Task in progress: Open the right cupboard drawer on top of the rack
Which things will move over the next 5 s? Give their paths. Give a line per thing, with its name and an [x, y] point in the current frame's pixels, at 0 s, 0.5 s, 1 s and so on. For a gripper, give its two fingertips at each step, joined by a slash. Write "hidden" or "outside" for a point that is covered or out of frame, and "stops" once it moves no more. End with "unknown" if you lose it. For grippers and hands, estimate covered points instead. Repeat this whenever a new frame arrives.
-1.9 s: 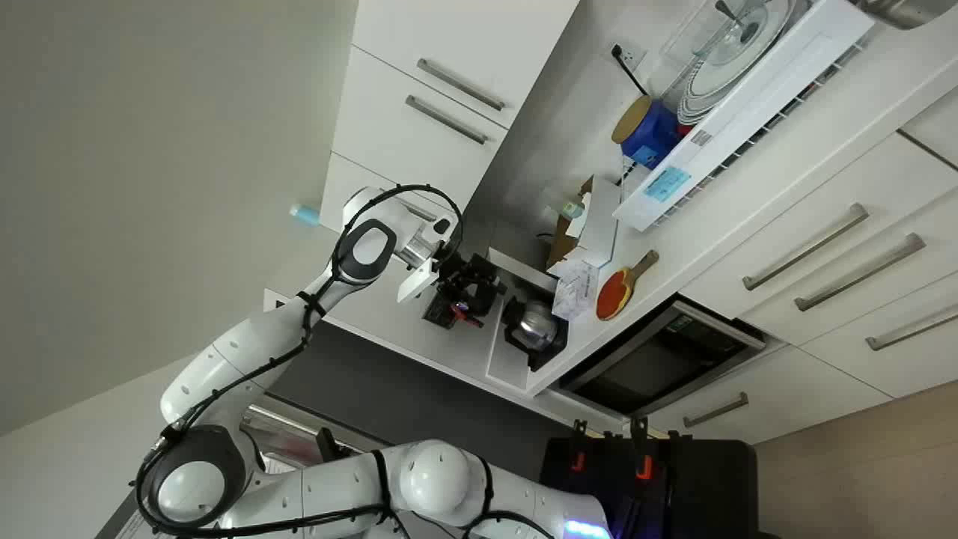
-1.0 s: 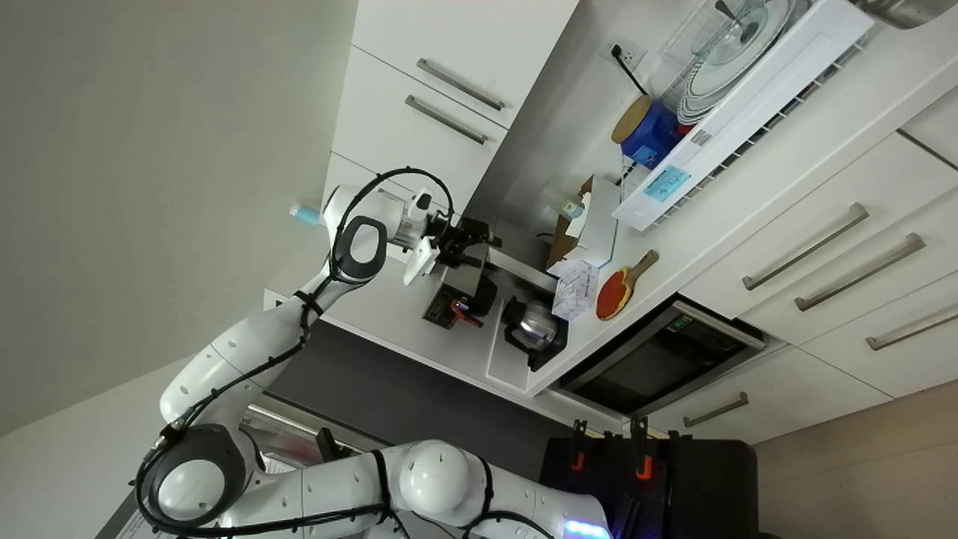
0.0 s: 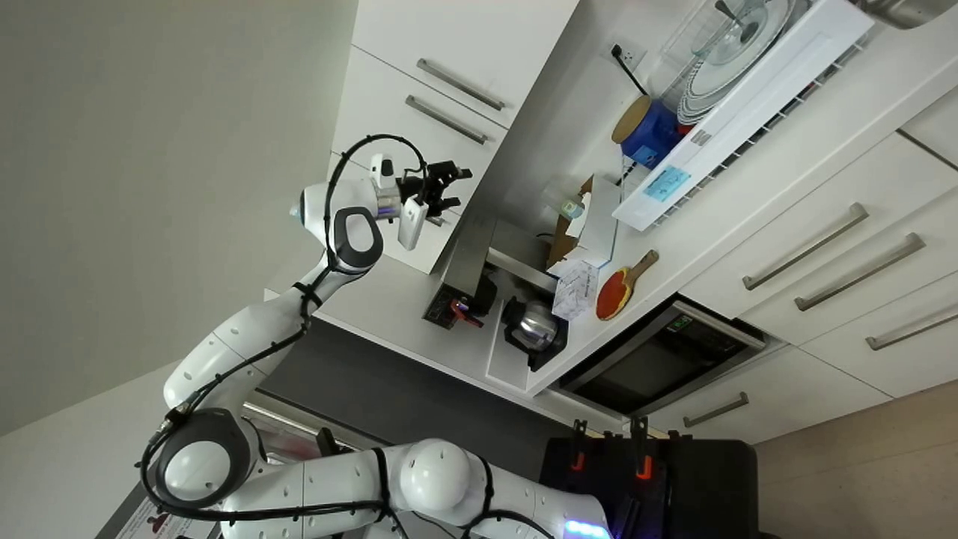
gripper: [469, 174]/[459, 200] [456, 141]/[446, 166] [436, 115]/[427, 142] [448, 99]/[439, 128] [465, 93]/[456, 122] [467, 93]/[458, 122] [471, 90]/[462, 119] [475, 86]/[466, 115] [478, 81]/[470, 110] [481, 87]/[476, 104] [480, 91]/[479, 96]

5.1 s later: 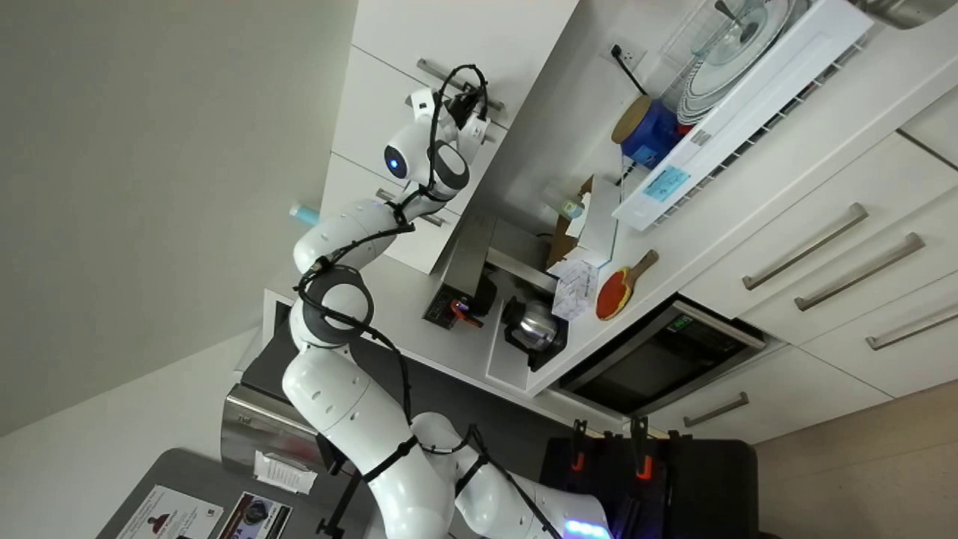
gripper: [480, 91]/[479, 96] [480, 92]/[478, 97] [478, 94]/[476, 99] [477, 95]/[474, 101] [476, 95]/[474, 102] [477, 94]/[474, 101] [478, 93]/[474, 99] [479, 89]/[475, 96] [479, 87]/[475, 95] [466, 82]/[454, 100] [432, 101]/[405, 133]

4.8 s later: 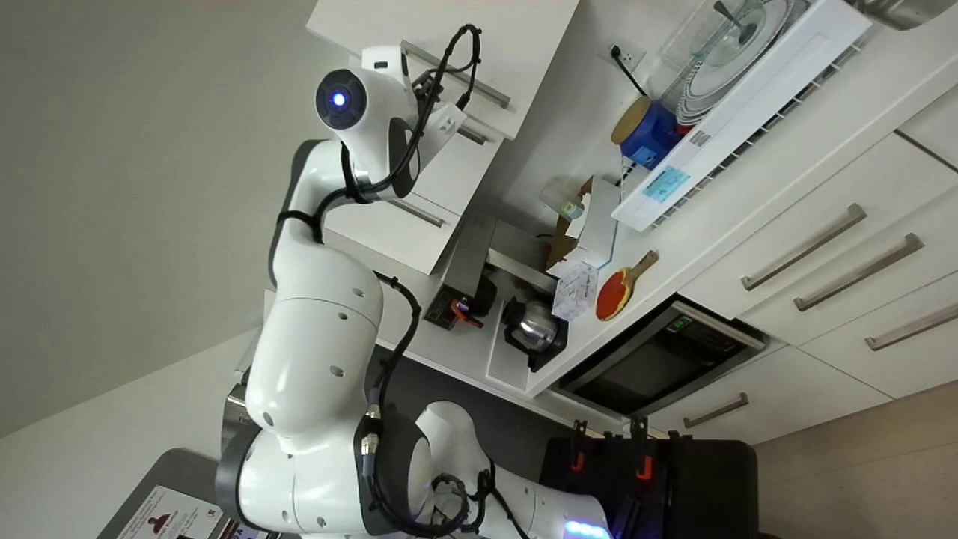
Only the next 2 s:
white cupboard door with metal handle: [449, 37] [454, 26] [473, 5] hidden hidden
gripper: [434, 99]/[413, 126] [430, 109]/[407, 140] [439, 136]/[424, 167] [471, 142]/[462, 171] [490, 148]/[484, 177]

